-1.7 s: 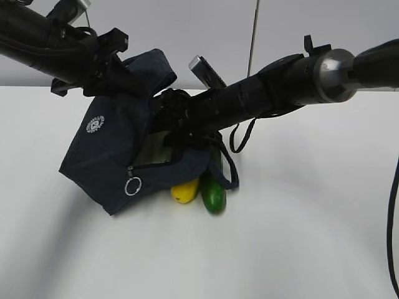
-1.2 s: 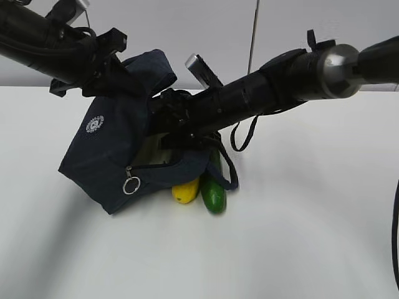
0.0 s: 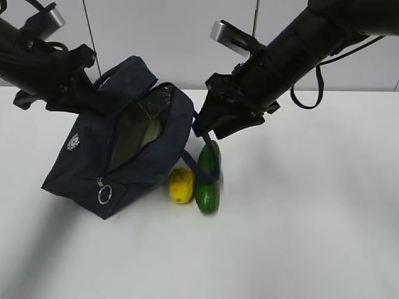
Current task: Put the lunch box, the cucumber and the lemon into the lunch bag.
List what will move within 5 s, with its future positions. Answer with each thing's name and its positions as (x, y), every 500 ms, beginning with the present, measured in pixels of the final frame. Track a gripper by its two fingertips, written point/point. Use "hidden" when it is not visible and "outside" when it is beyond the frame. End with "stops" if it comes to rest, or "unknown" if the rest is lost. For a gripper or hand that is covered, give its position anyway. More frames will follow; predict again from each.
navy lunch bag: (122, 138) (104, 140) (92, 142) (91, 142) (92, 142) (93, 141) stops
green cucumber: (208, 177) (210, 177) (210, 177) (210, 177) (210, 177) (213, 177) (216, 177) (218, 177) (219, 179) (219, 180) (226, 186)
robot's left gripper: (105, 113)/(107, 112) (74, 117)/(76, 116) (61, 127)/(63, 126) (60, 128)/(62, 127) (61, 123)/(64, 122) (73, 115)/(74, 114) stops
robot's right gripper: (194, 131)/(212, 134) (225, 143)/(245, 144) (250, 150)/(270, 146) (237, 136)/(260, 137) (219, 146)/(241, 150) (205, 160)/(226, 164) (203, 164)/(223, 168) (203, 168)/(223, 172) (204, 170)/(224, 175) (205, 171)/(223, 175) (210, 179)/(228, 182)

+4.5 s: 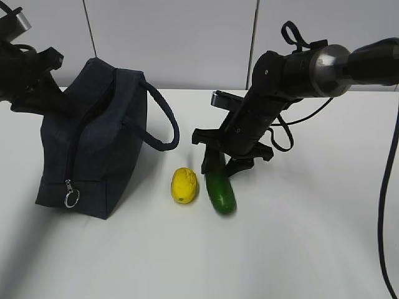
navy lunch bag: (95, 140) (95, 140) (109, 136) (115, 135) (115, 135) (114, 135) (115, 135) (115, 135) (110, 133) (100, 134) (89, 136)
green cucumber: (219, 179) (225, 185) (223, 135) (188, 104) (151, 109) (140, 115) hidden hidden hidden hidden hidden
robot's left gripper: (73, 115)/(75, 114) (73, 115)/(75, 114) (88, 106)/(90, 105) (94, 99)/(95, 98) (95, 99)/(96, 98) (95, 98)/(96, 97) (96, 98)/(97, 97) (96, 98)/(98, 96) (87, 95)/(88, 94) (64, 102)/(65, 101) (58, 103)/(60, 102)
robot's right gripper: (205, 171)/(223, 175) (209, 180)/(228, 183) (218, 129)/(238, 133) (166, 77)/(184, 90) (139, 97)/(155, 112) (134, 95)/(149, 111) (130, 90)/(151, 112) (123, 77)/(142, 100) (143, 92)/(164, 111) (181, 133)/(206, 138) (183, 146)/(211, 148)

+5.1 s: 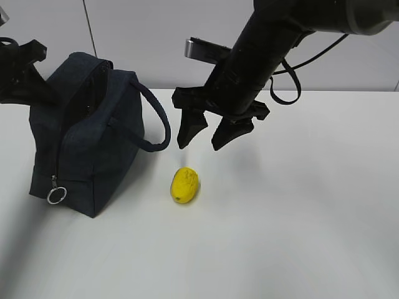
yellow lemon: (185, 185) (185, 185) (185, 185) (186, 185) (187, 185) (187, 186) (185, 183) (166, 141) (138, 109) (111, 87) hidden
robot's right gripper: (182, 144)/(211, 146) (185, 158)/(214, 162) (172, 167)/(201, 174) (173, 176)/(200, 184) (171, 183)/(198, 191) (174, 185)/(196, 191) (176, 190)/(196, 196) (148, 126)/(169, 133) (105, 48)/(126, 63) (102, 78)/(120, 91) (87, 77)/(116, 98)

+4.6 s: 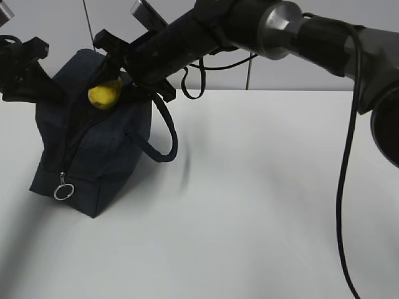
navy lunch bag: (94, 135) (93, 135) (93, 135) (93, 135) (93, 135) (93, 135) (93, 135) (100, 135) (135, 118) (171, 116) (206, 128)
pale green lunch box: hidden hidden hidden hidden hidden hidden hidden (118, 142) (146, 125) (180, 124) (213, 136)
yellow lemon: (105, 93) hidden hidden hidden hidden hidden hidden (83, 164) hidden hidden hidden
robot's left gripper: (64, 101)/(65, 100) (64, 101)/(65, 100) (64, 101)/(65, 100) (64, 102)/(66, 101) (64, 103)/(66, 102) (64, 104)/(66, 103) (65, 104)/(66, 104) (73, 103)/(75, 102) (112, 86)/(113, 85) (143, 77)/(144, 75) (178, 84)/(179, 83)
robot's right gripper: (95, 83)/(114, 96) (87, 77)/(116, 97) (84, 60)/(114, 80) (103, 79)/(132, 93) (123, 87)/(153, 96) (120, 98)/(150, 108) (133, 102)/(147, 106) (155, 113)/(155, 113) (175, 79)/(176, 79) (220, 79)/(220, 79) (264, 90)/(264, 90)

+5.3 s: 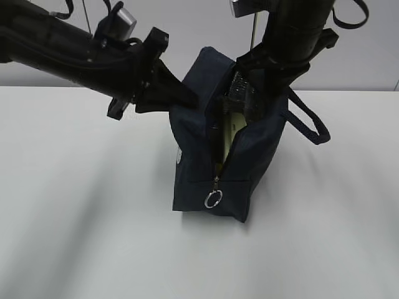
navy lunch bag: (228, 136) (229, 146) stops
pale green lunch box: (234, 144) (238, 150) (238, 151) (237, 152) hidden hidden hidden hidden hidden hidden hidden
robot's left gripper: (194, 106)/(195, 104) (195, 120)/(197, 119) (195, 119)/(197, 117) (189, 125)/(204, 109) (188, 127)/(202, 110) (162, 107)/(172, 88) (110, 93)/(125, 83) (20, 67)/(40, 66) outside outside outside
robot's right gripper: (274, 93)/(274, 93) (272, 102)/(272, 102) (271, 105)/(272, 105) (260, 107)/(279, 100) (254, 76)/(275, 69) (266, 32)/(290, 26) outside outside outside (379, 105)/outside (311, 182)/(332, 168)

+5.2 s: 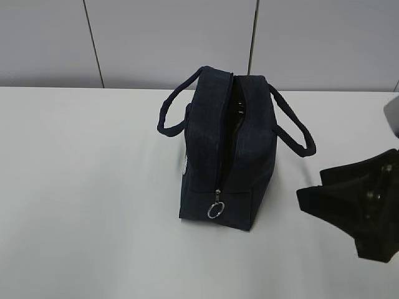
robot's right gripper: (298, 200)/(317, 184) (273, 235)/(289, 214) (233, 258)/(246, 238) (222, 241)/(237, 226) (204, 239)/(218, 225) (207, 242)/(223, 228) (204, 229)/(222, 215) (199, 221)/(216, 211) (205, 216)/(209, 214) (206, 218)/(207, 218) (202, 245)/(202, 245)

